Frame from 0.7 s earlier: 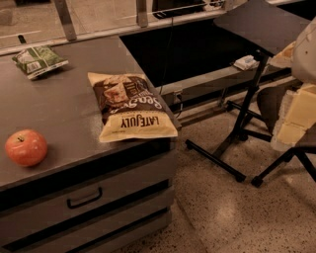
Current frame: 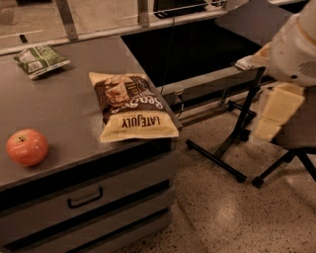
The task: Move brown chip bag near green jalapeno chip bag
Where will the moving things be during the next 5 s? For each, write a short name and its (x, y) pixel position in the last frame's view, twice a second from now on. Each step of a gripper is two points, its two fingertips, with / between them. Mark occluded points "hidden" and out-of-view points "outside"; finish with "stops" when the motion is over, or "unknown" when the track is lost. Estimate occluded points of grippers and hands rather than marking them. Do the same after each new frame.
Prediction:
brown chip bag: (131, 107) (131, 107) (131, 107) (132, 106) (133, 104) (133, 103) (134, 102) (134, 101) (134, 100) (132, 95) (125, 82)
robot gripper: (257, 141)/(245, 61) (213, 139)/(203, 67) (169, 136)/(161, 72) (138, 136)/(133, 78) (135, 139)/(134, 83) (132, 141)/(135, 87) (132, 133)/(134, 91) (131, 124)/(133, 96) (132, 120)/(133, 100) (132, 110)/(132, 97) (128, 89)/(127, 80)

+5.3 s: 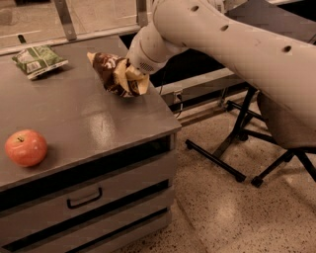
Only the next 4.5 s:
brown chip bag: (119, 74) (118, 73) (114, 62) (110, 48) (107, 40) (102, 44) (92, 51) (88, 57) stops
robot gripper: (124, 75)/(123, 67) (122, 74)/(121, 65) (118, 64)/(116, 56) (112, 53)/(111, 45) (109, 45)/(108, 38) (103, 49)/(102, 42) (94, 54)/(92, 29) (95, 60)/(104, 10) (104, 57)/(121, 0) (105, 57)/(124, 0)

